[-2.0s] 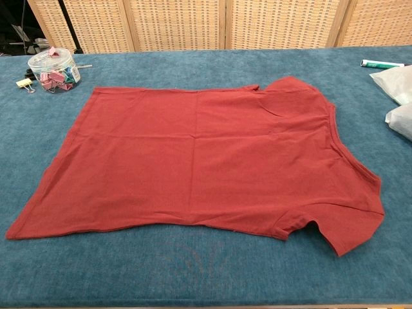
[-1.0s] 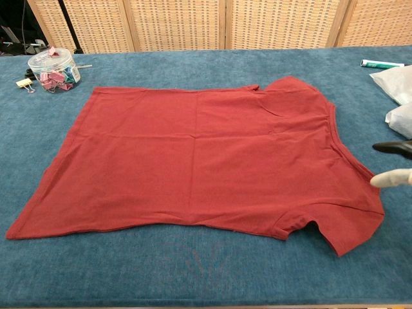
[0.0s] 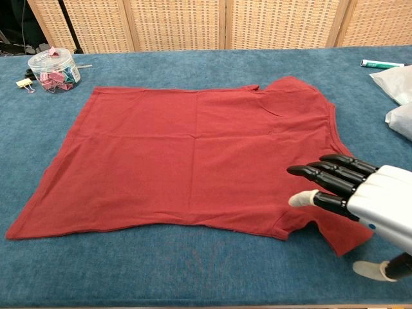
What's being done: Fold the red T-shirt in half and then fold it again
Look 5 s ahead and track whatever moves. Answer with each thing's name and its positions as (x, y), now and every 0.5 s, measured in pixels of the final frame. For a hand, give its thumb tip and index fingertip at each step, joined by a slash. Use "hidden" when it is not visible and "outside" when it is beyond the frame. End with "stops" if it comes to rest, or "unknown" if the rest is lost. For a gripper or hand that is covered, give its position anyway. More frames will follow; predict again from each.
left robot hand: outside outside outside outside outside (1, 238)/(24, 190) (17, 241)/(37, 196) (21, 225)/(33, 195) (22, 220)/(31, 202) (25, 217)/(31, 208) (25, 217)/(30, 211)
right robot hand: (354, 267)/(290, 202) (343, 245)/(296, 197) (336, 228)/(311, 207) (330, 214)/(318, 211) (333, 208)/(320, 206) (335, 203)/(322, 202) (337, 197)/(323, 198) (337, 196)/(324, 198) (337, 194)/(324, 197) (337, 193)/(324, 196) (337, 192)/(325, 201)

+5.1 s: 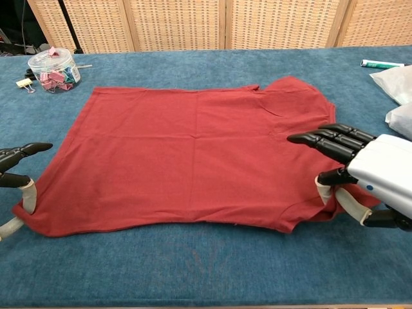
red T-shirt: (199, 158) (196, 169) (194, 201) (190, 221) (190, 224) (197, 213) (204, 191) (201, 174) (200, 163) (198, 156) (198, 155)
left robot hand: (25, 218)/(29, 212) (4, 225)/(9, 219) (0, 274)/(0, 267) (0, 308)/(0, 308) (0, 297)/(0, 295) (6, 238)/(6, 231) (22, 163)/(24, 156) (42, 135)/(46, 128) (51, 129)/(53, 122) (59, 131)/(59, 124) (62, 133)/(62, 125)
right robot hand: (337, 192)/(326, 203) (335, 213)/(325, 229) (352, 279)/(343, 294) (364, 308)/(354, 308) (373, 300)/(364, 307) (359, 230)/(351, 250) (330, 130)/(320, 149) (302, 92)/(292, 102) (292, 80)/(284, 88) (301, 82)/(294, 89) (307, 86)/(300, 91)

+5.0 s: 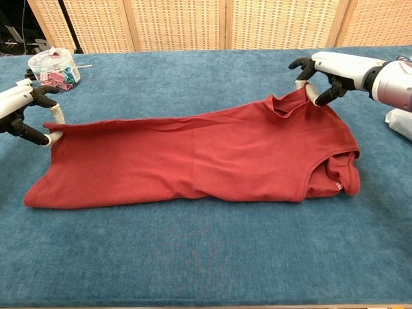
red T-shirt: (198, 155) (198, 160) (198, 160) (198, 160) (198, 160) (198, 160) (198, 160) (198, 159) (195, 158) (166, 153) (120, 145)
left robot hand: (62, 133)/(62, 125) (57, 120)/(72, 104) (50, 117)/(60, 88) (43, 121)/(56, 85) (58, 125)/(71, 95) (71, 132)/(83, 114) (78, 139)/(88, 124) (78, 137)/(81, 126) (75, 134)/(76, 125) (49, 127)/(50, 118) (10, 117)/(11, 108)
right robot hand: (307, 86)/(300, 91) (312, 118)/(291, 62) (325, 108)/(303, 44) (386, 113)/(358, 23) outside outside outside outside (411, 119)/(410, 22) (411, 120)/(408, 24) (411, 122)/(406, 26)

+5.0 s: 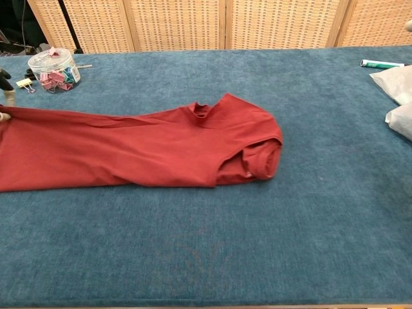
red T-shirt: (120, 145) (64, 138) (33, 134) (41, 134) (60, 132) (80, 130) (93, 130) (102, 132) (105, 135) stops
left robot hand: (10, 117)/(11, 108) outside outside outside (15, 88)/(18, 80) (62, 78)/(68, 70) (103, 84)/(107, 76) (126, 91)/(130, 78) (140, 93)/(151, 42) (122, 69)/(135, 9) (57, 115)/(87, 68)
right robot hand: (411, 122)/(406, 26) (411, 127)/(401, 33) (411, 127)/(400, 33) (411, 125)/(403, 30) (411, 125)/(404, 29) (411, 124)/(405, 28) (411, 123)/(407, 27) (411, 122)/(409, 26) outside outside outside

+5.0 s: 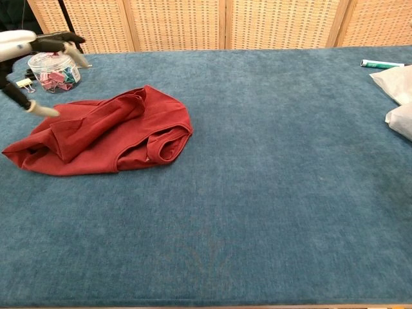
left robot hand: (58, 114)/(88, 66) (46, 127)/(72, 96) (55, 131)/(79, 107) (64, 134)/(87, 118) (66, 135)/(74, 126) (65, 130)/(67, 124) (73, 120)/(76, 113) (104, 118)/(108, 112) (132, 133)/(138, 129) (147, 148)/(171, 131) (146, 140)/(198, 85)

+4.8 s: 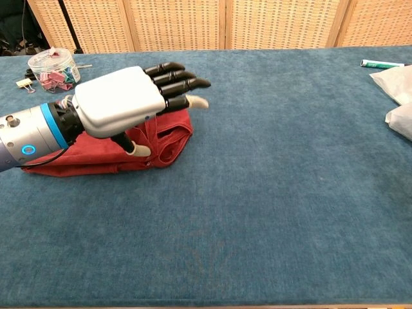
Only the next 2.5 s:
left robot hand: (150, 153)/(207, 106) (139, 115)/(179, 42) (127, 119)/(166, 54) (125, 125)/(165, 66) (143, 130)/(185, 77) (154, 138)/(194, 85)

